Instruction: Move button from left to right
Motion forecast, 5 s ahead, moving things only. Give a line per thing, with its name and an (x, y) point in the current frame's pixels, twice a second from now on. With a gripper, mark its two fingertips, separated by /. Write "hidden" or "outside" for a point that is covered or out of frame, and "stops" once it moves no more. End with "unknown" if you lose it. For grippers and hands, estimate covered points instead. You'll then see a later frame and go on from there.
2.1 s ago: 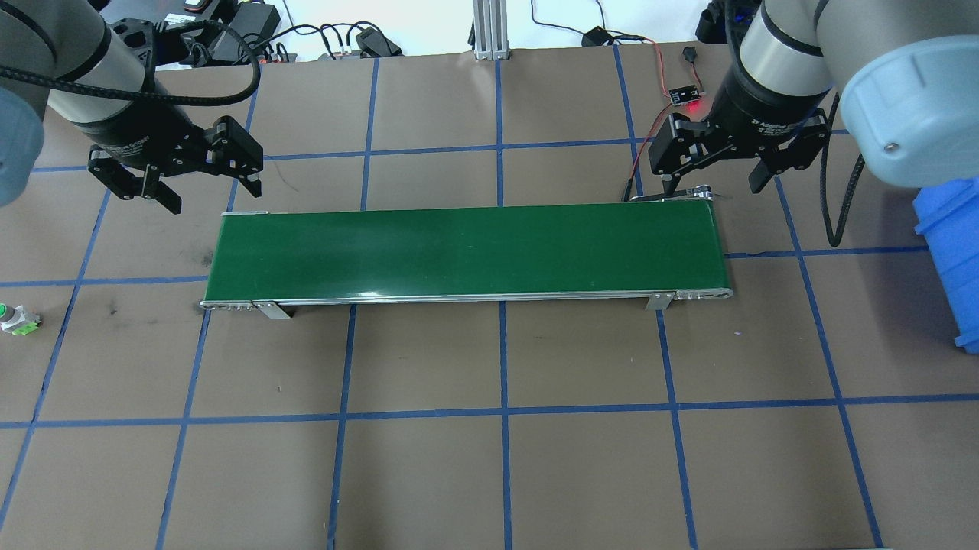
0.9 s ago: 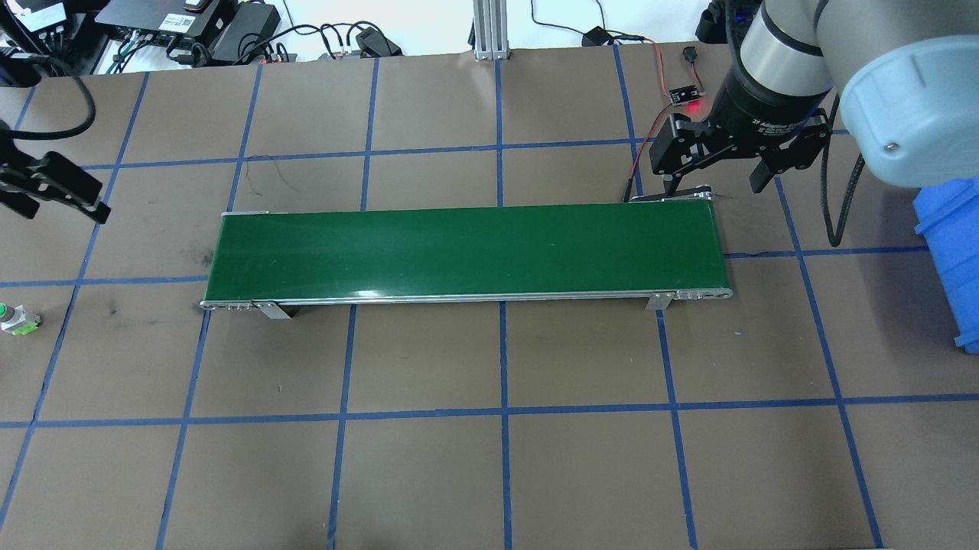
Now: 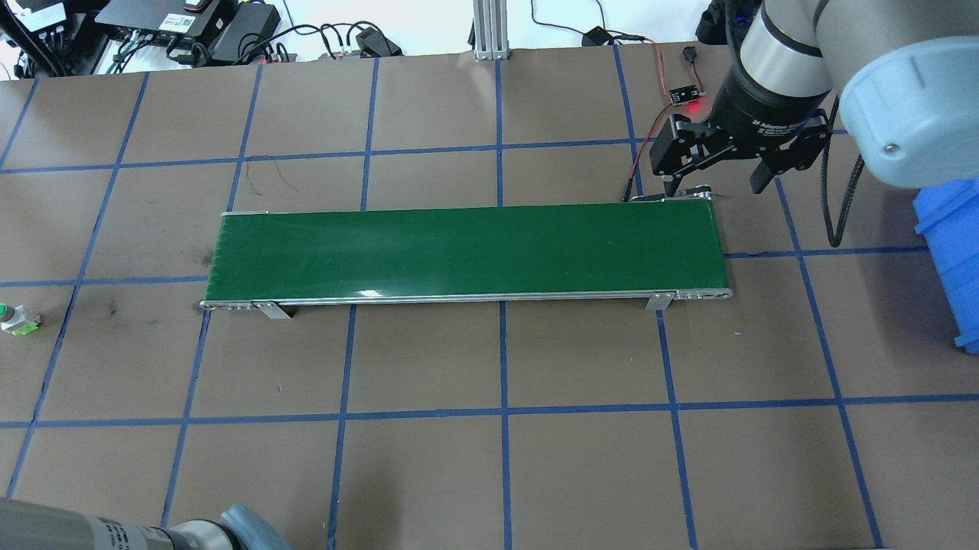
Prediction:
green push button with white body: (18, 319) (18, 319) (18, 319) (18, 319) (18, 319) hidden hidden (40, 238) (129, 209) (185, 218) (216, 238)
robot's left gripper: outside outside outside outside/(9, 342) (17, 331)/(18, 332) (11, 329)/(11, 329) outside (34, 249)/(34, 249) (129, 215)/(129, 215) (186, 228)/(186, 228) (221, 249)/(221, 249)

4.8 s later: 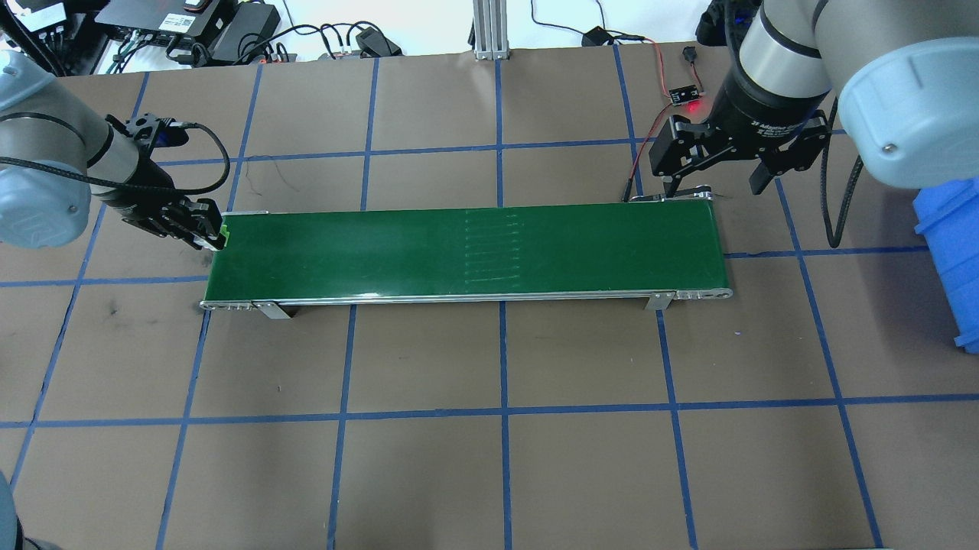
green push button with white body: (213, 235) (225, 243) (252, 244) (282, 244) (316, 244) (351, 243) (385, 241) (416, 240) (450, 240) (486, 238) (519, 237)
robot's left gripper: (214, 245)/(214, 245) (197, 248)/(246, 247) (192, 247)/(244, 244) (143, 273)/(211, 263) (107, 269)/(184, 257) (163, 259)/(239, 249) (173, 260)/(250, 251) (175, 262)/(251, 253) (169, 261)/(247, 251) (167, 263)/(245, 253) (167, 272)/(245, 263)
robot's right gripper: (669, 190)/(750, 188) (669, 190)/(750, 188) (669, 190)/(750, 188) (669, 190)/(750, 189) (669, 191)/(749, 189) (669, 193)/(749, 190) (660, 201)/(737, 199) (644, 207)/(712, 206) (622, 206)/(684, 210) (633, 202)/(694, 217) (631, 201)/(691, 223)

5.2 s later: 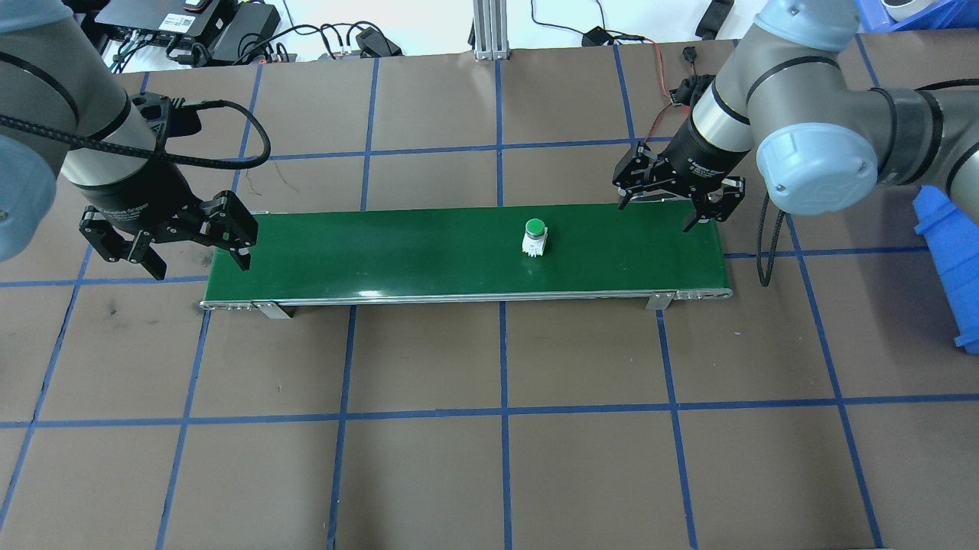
green push button with white body: (534, 237) (569, 235) (605, 235) (640, 234) (676, 227) (753, 200) (921, 179) hidden hidden hidden hidden
robot's right gripper: (623, 205)/(683, 226) (605, 206)/(664, 225) (600, 205)/(658, 227) (620, 231)/(655, 240) (659, 244)/(662, 245) (736, 199)/(739, 199) (916, 186)/(916, 186) outside outside outside outside

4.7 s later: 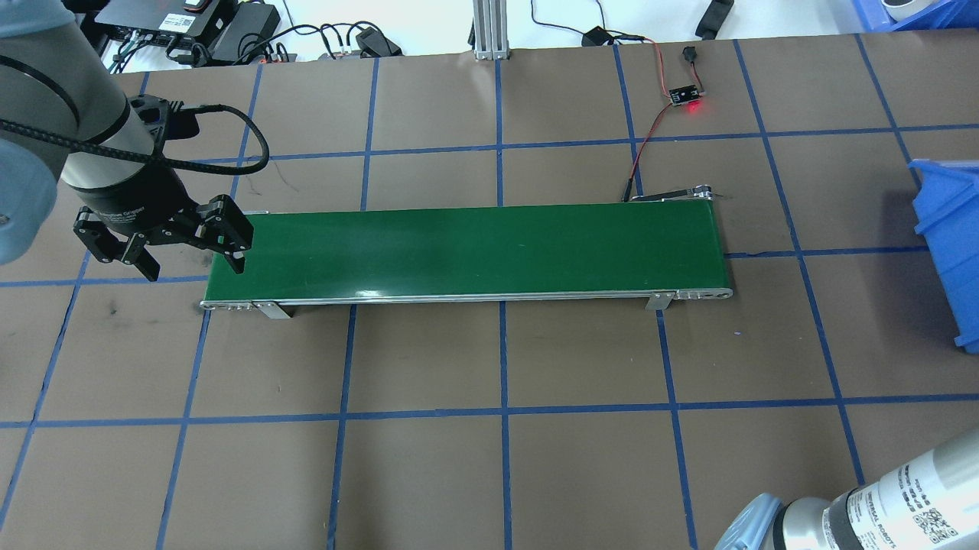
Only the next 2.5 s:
robot's left gripper: (159, 275)/(239, 267) (159, 275)/(239, 267) (159, 275)/(238, 267) (159, 275)/(239, 267) (163, 268)/(242, 260) (183, 247)/(259, 237)
robot's right gripper: outside outside outside (825, 136)/(909, 114) (664, 165)/(747, 156) (633, 167)/(714, 160)

